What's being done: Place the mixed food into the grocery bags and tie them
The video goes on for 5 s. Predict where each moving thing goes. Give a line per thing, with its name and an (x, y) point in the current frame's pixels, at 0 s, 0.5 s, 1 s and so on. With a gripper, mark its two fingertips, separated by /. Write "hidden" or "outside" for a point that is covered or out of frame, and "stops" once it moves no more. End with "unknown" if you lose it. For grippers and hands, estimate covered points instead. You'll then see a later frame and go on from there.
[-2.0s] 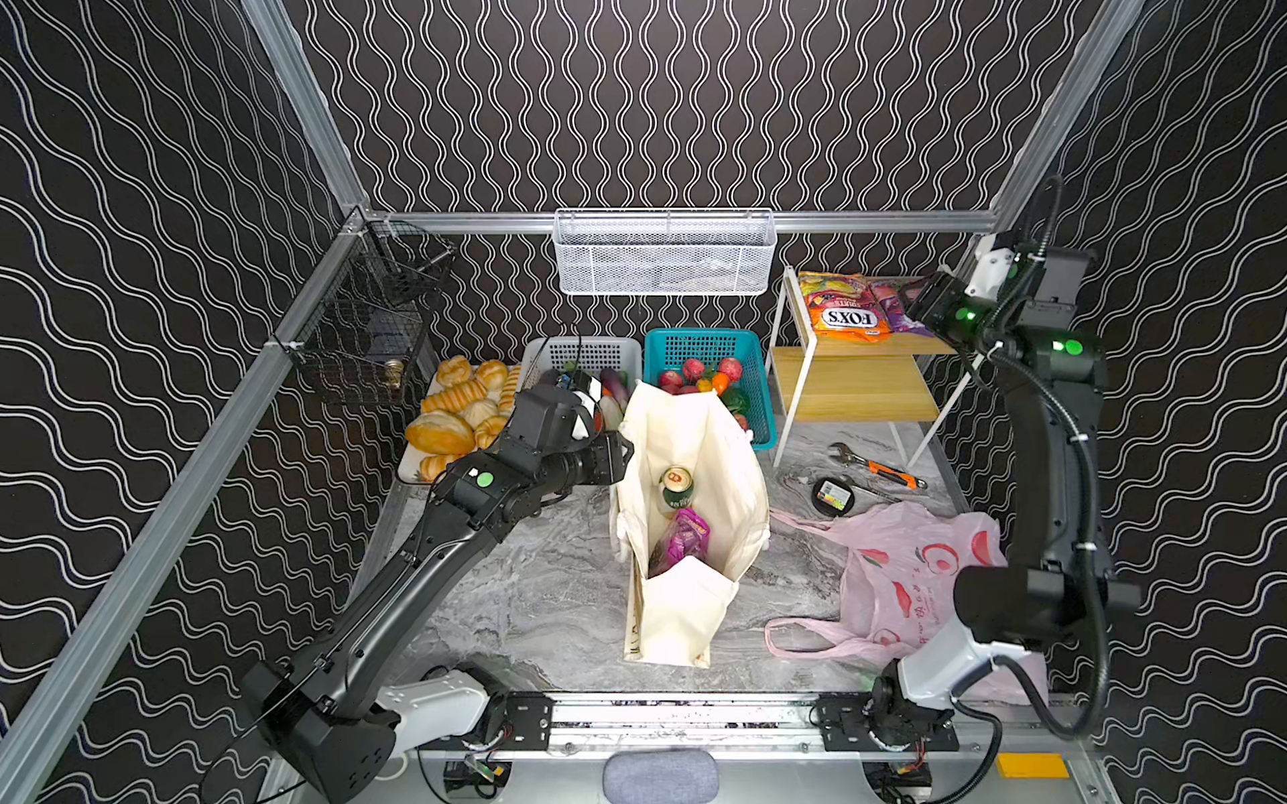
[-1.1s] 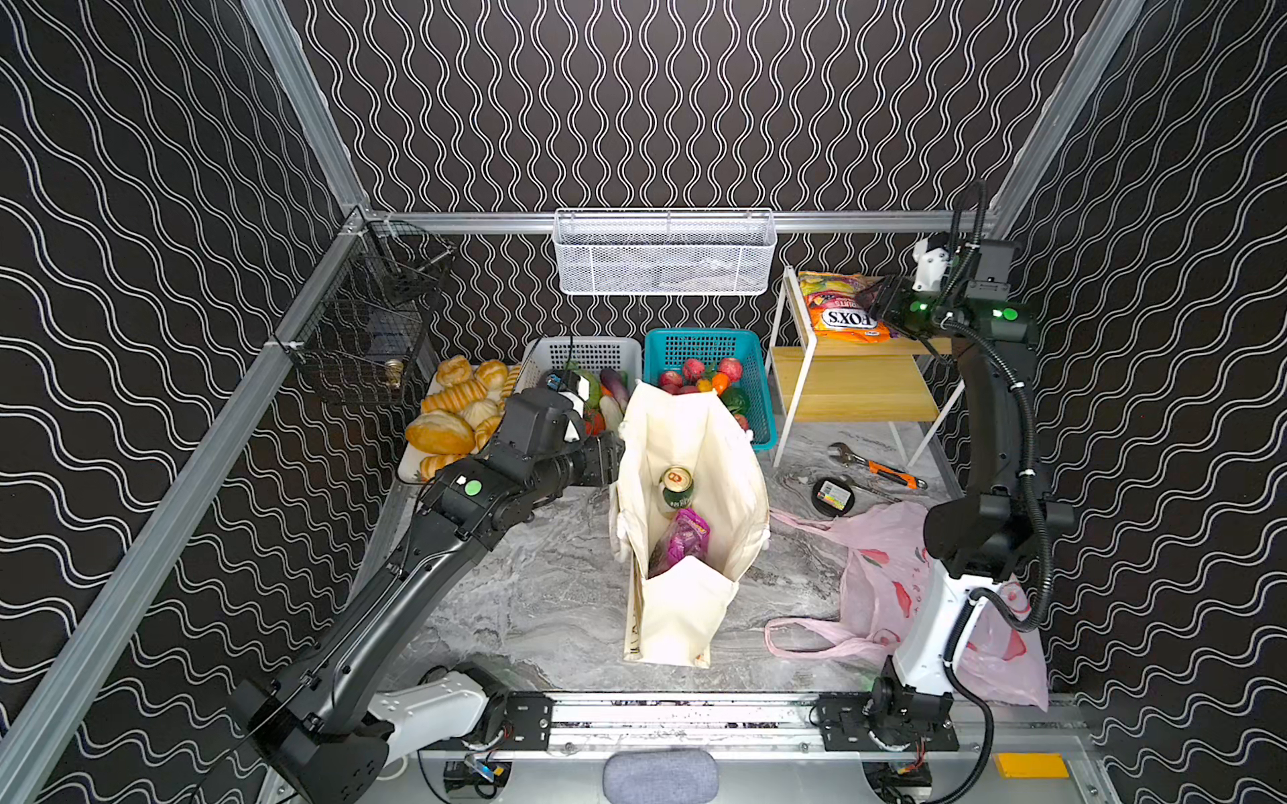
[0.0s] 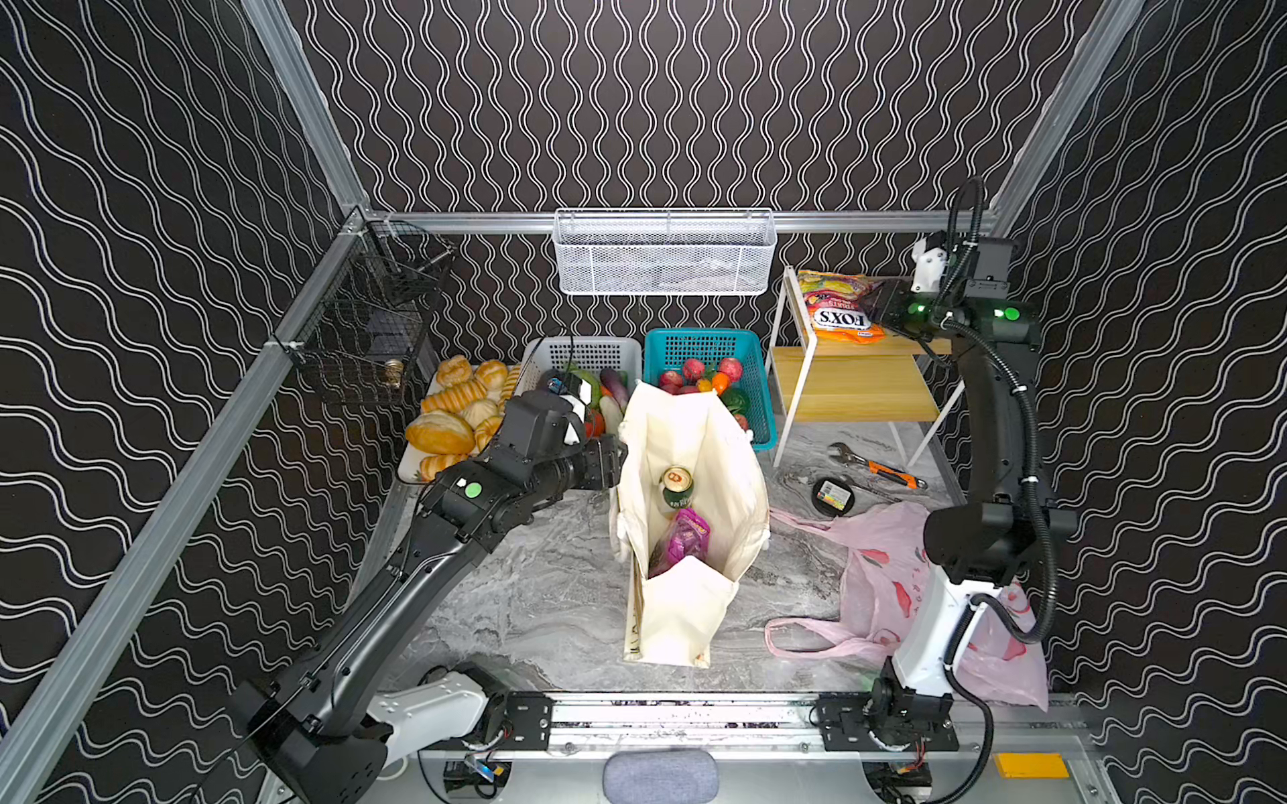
orange Fox's candy packet: (841, 306) (845, 305) (850, 304) (886, 295) (835, 350) (701, 468) (675, 517) (670, 527) (663, 533) (656, 539) (654, 539)
robot's left gripper: (589, 449)/(625, 449) (588, 448)/(625, 448) (589, 449)/(626, 449) (585, 449)/(627, 449) (605, 466)/(630, 466) (619, 473)/(625, 473) stops
robot's right gripper: (861, 301)/(882, 308) (844, 302)/(863, 310) (869, 299)/(870, 299) (906, 278)/(906, 278) (867, 331)/(867, 331) (703, 440)/(703, 440) (668, 500)/(668, 500) (652, 524)/(652, 524) (656, 540)/(674, 536) (721, 469)/(751, 466) (728, 481)/(729, 481)

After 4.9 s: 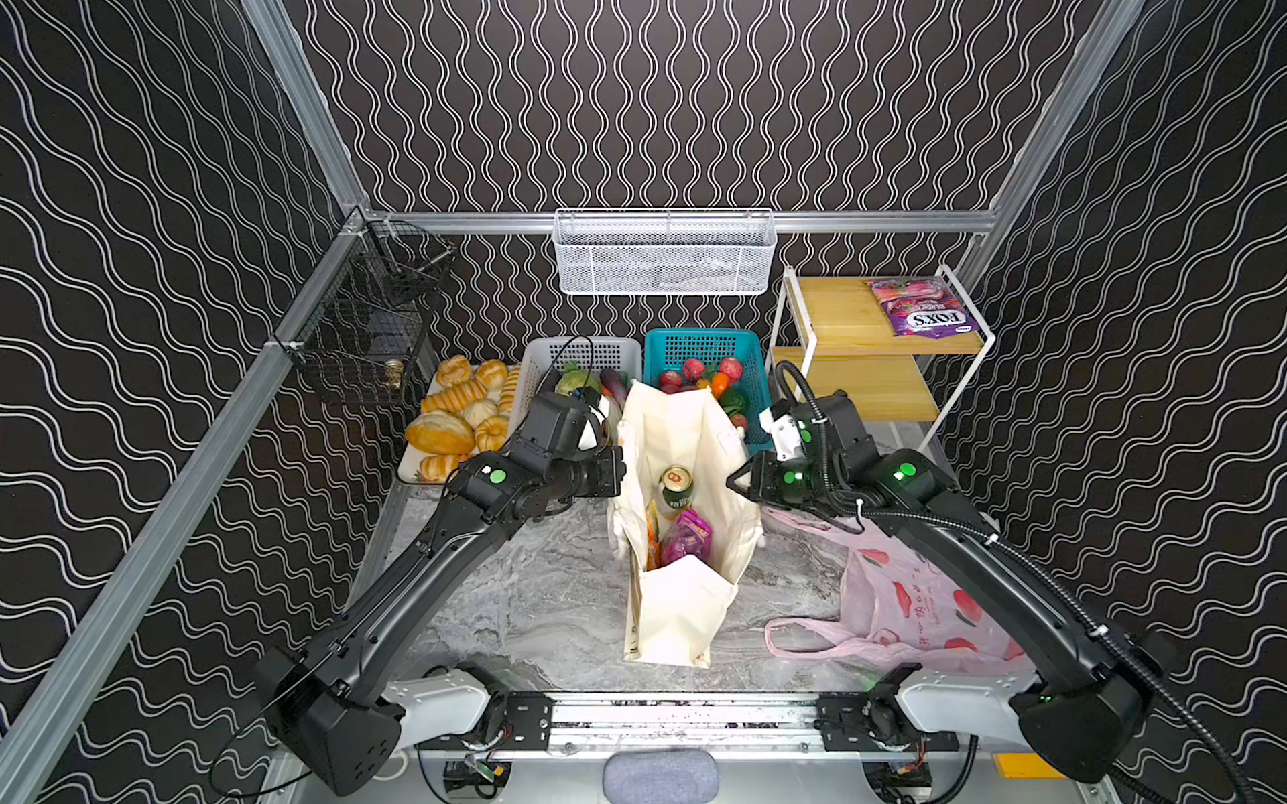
orange Fox's candy packet: (656, 539) (646, 541) (646, 539) (643, 539) (643, 539) (643, 539) (638, 542) (599, 547) (548, 550) (489, 549) (427, 545)
cream canvas tote bag: (686, 523) (676, 519) (678, 519) (678, 519) (678, 519) (676, 519) (669, 520) (627, 530) (574, 529) (513, 525) (446, 520)
robot's left gripper: (623, 467)/(624, 467) (608, 464)/(609, 464) (607, 461)/(617, 461) (592, 456)/(611, 454) (583, 457)/(605, 454) (579, 460)/(606, 456) (611, 471)/(612, 471) (559, 472)/(560, 472) (490, 471)/(491, 471) (443, 485)/(444, 485) (366, 469)/(367, 469)
robot's right gripper: (728, 481)/(740, 484) (719, 477)/(725, 477) (734, 462)/(756, 463) (756, 454)/(780, 457) (774, 460)/(799, 466) (762, 463)/(787, 469) (723, 479)/(725, 479) (672, 497)/(672, 497) (618, 494)/(618, 494) (560, 503)/(561, 503) (490, 499)/(491, 499)

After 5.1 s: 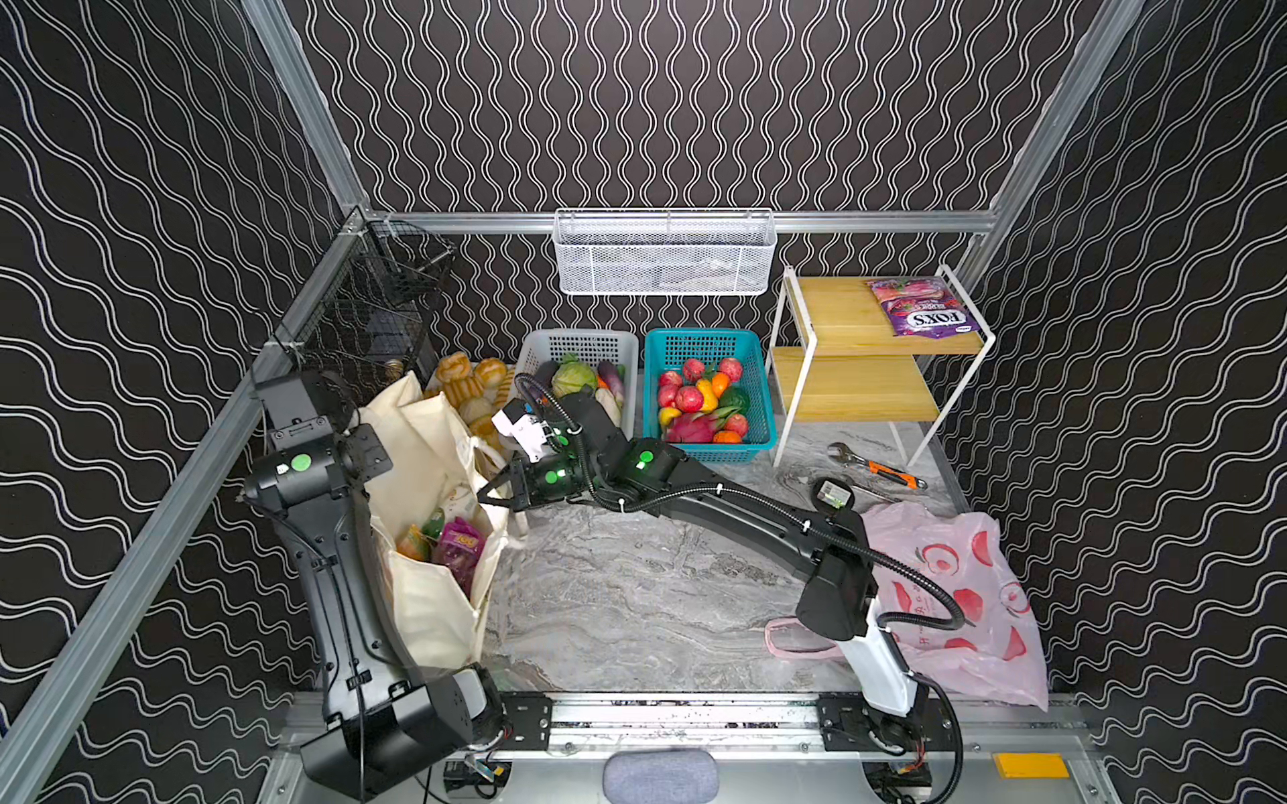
orange Fox's candy packet: (414, 545) (389, 553) (379, 563) (377, 566) (376, 568) stops
cream canvas tote bag: (432, 519) (407, 524) (391, 533) (381, 537) (376, 539) stops
pink plastic bag: (925, 601) (925, 601) (925, 601) (925, 601) (925, 601) (926, 603) (926, 606) (927, 609) (924, 606) (917, 601) (878, 585)
robot's left gripper: (348, 461)/(349, 461) (309, 470)/(309, 470) (297, 485)/(298, 485) (272, 485)/(299, 473) (274, 417)/(333, 386) (525, 389)/(557, 382) (682, 480)/(718, 492) (677, 473)/(717, 485) (669, 473)/(710, 485) (663, 476)/(705, 488) (657, 479)/(700, 491)
robot's right gripper: (481, 497)/(481, 497) (447, 500)/(447, 500) (439, 514)/(439, 514) (438, 494)/(456, 493) (546, 437)/(572, 433) (759, 459)/(789, 472) (857, 540)/(890, 567) (840, 554)/(888, 587) (858, 577)/(903, 609) (864, 583)/(889, 600) (838, 557)/(839, 557)

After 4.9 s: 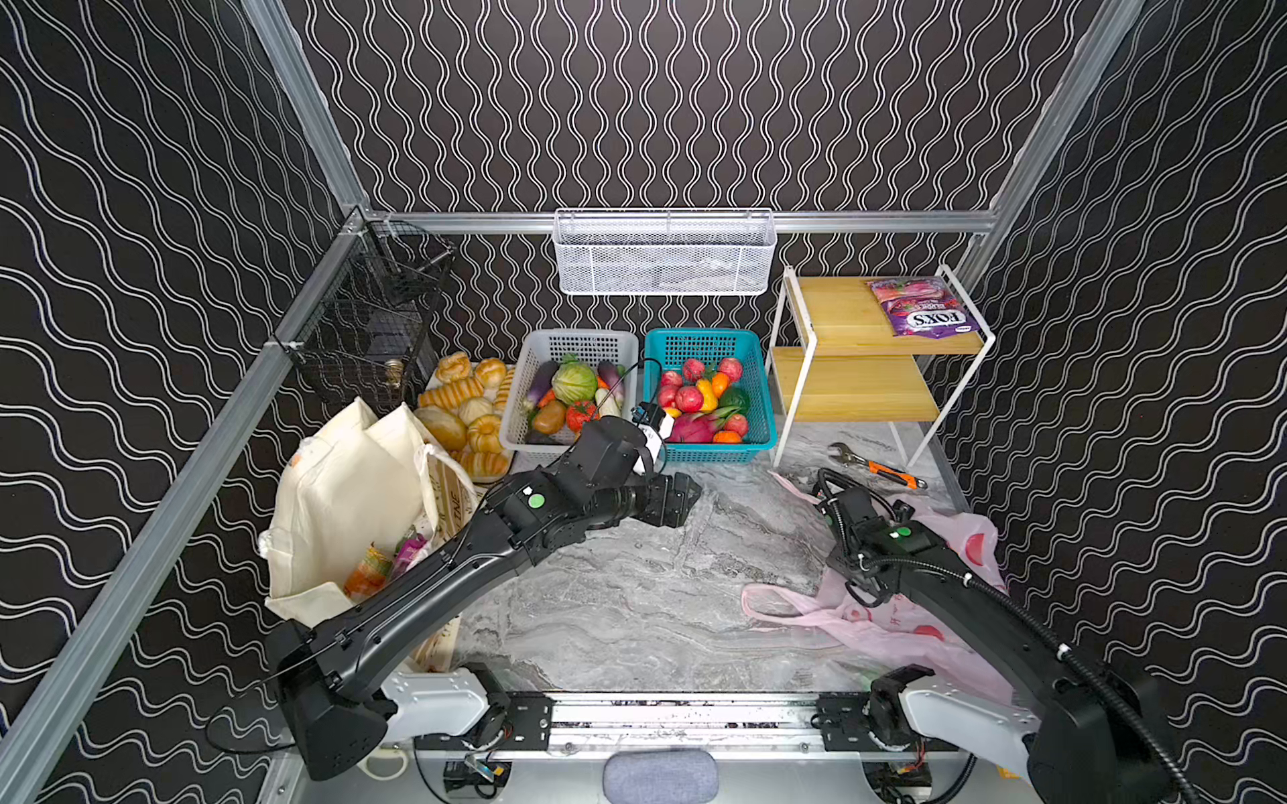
pink plastic bag: (907, 591) (800, 569) (757, 543) (740, 530) (740, 529) (738, 531) (742, 534) (761, 552) (759, 567) (744, 572) (736, 573)
robot's left gripper: (657, 479)/(699, 491) (658, 497)/(691, 507) (675, 508)/(703, 520) (651, 518)/(678, 528) (636, 486)/(674, 496) (711, 505)/(734, 522) (716, 532)/(726, 541) (726, 528)/(726, 529) (724, 538)/(725, 539) (688, 546)/(708, 562) (606, 463)/(632, 466)
robot's right gripper: (862, 568)/(863, 569) (776, 537)/(776, 537) (742, 518)/(742, 518) (742, 499)/(742, 499) (745, 500)/(745, 500) (739, 495)/(739, 495) (734, 493)/(734, 493) (716, 487)/(731, 496) (715, 493)/(737, 505) (718, 520)/(742, 532) (683, 541)/(715, 546)

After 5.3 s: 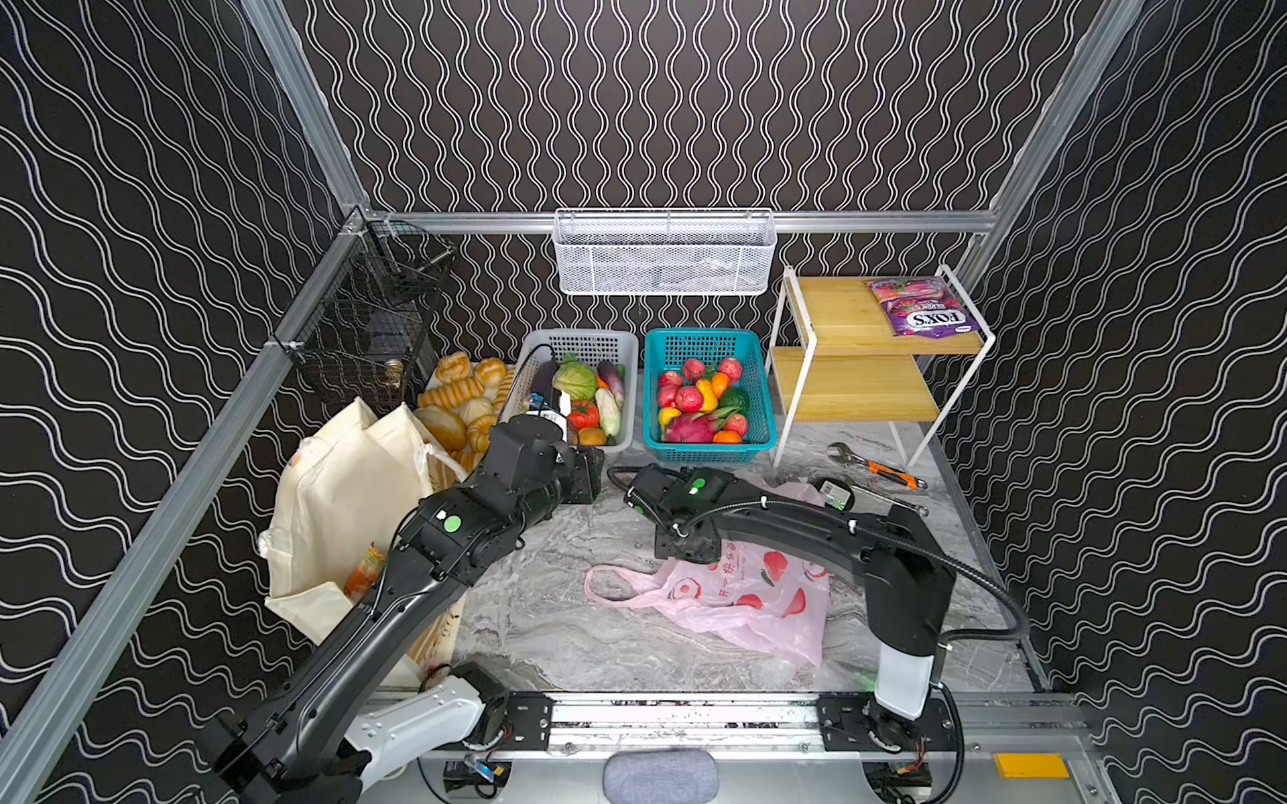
pink plastic bag: (736, 573) (738, 565) (753, 548) (767, 531) (788, 512) (808, 498) (786, 503) (784, 509) (778, 507) (770, 508) (765, 510)
white vegetable basket: (573, 392) (573, 392) (573, 392) (573, 392) (573, 393) (573, 400) (579, 442) (581, 468) stops
red tomato: (583, 416) (583, 416) hidden hidden hidden hidden hidden (593, 490) stops
robot's left gripper: (574, 455)/(603, 454) (556, 462)/(584, 461) (585, 449)/(613, 450) (607, 422)/(639, 422) (591, 427)/(621, 426) (583, 449)/(610, 449) (612, 494)/(640, 493) (588, 463)/(622, 463) (573, 479)/(606, 482) (576, 484)/(608, 486) (573, 487)/(613, 491)
robot's right gripper: (669, 546)/(701, 546) (693, 548)/(698, 547) (754, 533)/(754, 533) (781, 498)/(781, 498) (818, 495)/(818, 495) (822, 481)/(822, 481) (806, 484)/(806, 484) (802, 484)/(802, 484) (791, 483)/(791, 483) (776, 487)/(776, 487) (768, 487)/(768, 487)

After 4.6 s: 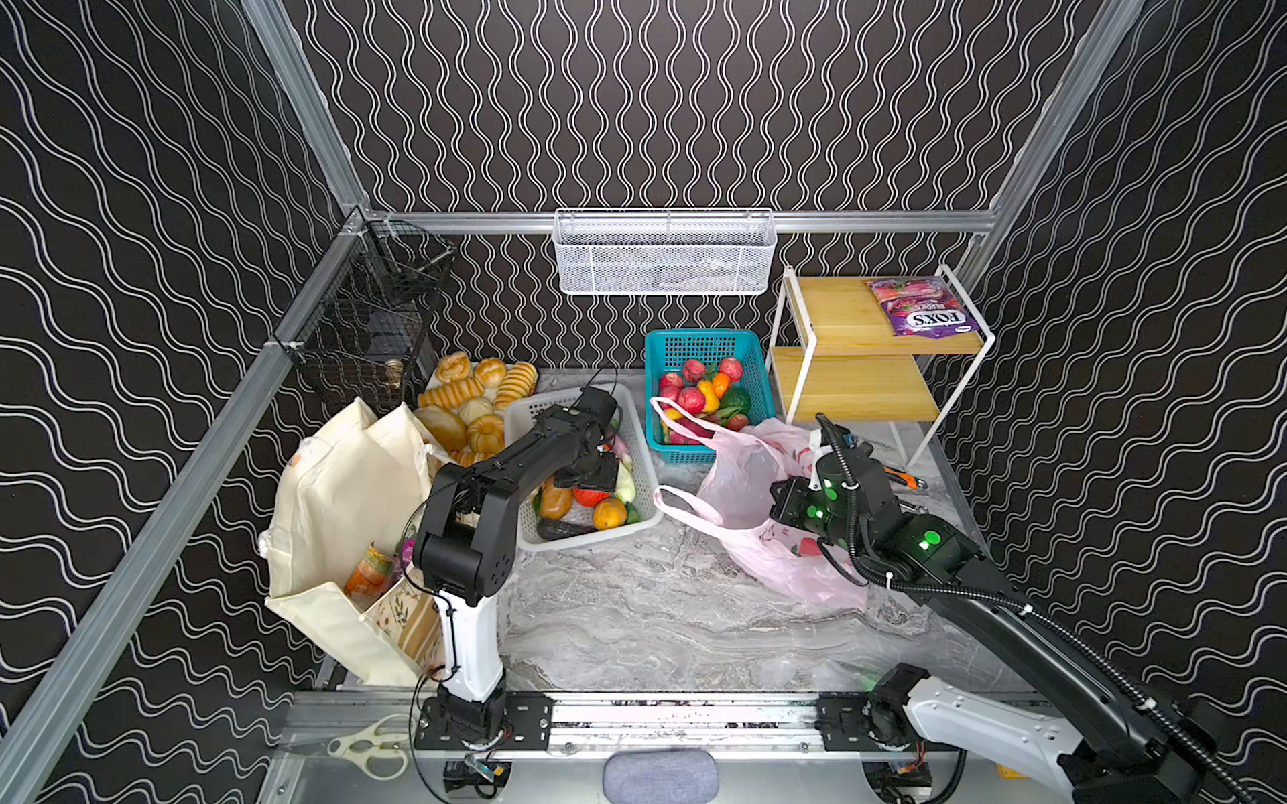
pink plastic bag: (768, 509) (764, 511) (761, 510) (752, 520) (730, 537) (741, 534) (728, 533) (734, 531) (740, 522) stops
red tomato: (591, 490) (591, 490) (598, 459) (650, 438) (705, 448) (711, 478) (706, 488) (724, 537) hidden hidden hidden
robot's left gripper: (576, 484)/(608, 487) (574, 485)/(611, 490) (568, 454)/(604, 457) (634, 432)/(665, 436) (684, 419)/(714, 433) (696, 474)/(721, 494) (688, 477)/(718, 498) (696, 456)/(735, 485) (661, 409)/(707, 431) (549, 436)/(597, 434) (543, 442)/(588, 446)
robot's right gripper: (774, 486)/(774, 486) (768, 487)/(768, 487) (762, 486)/(762, 486) (752, 493)/(752, 493) (746, 506)/(746, 506) (748, 494)/(748, 494) (740, 490)/(740, 490) (764, 486)/(765, 486) (775, 489)/(775, 489) stops

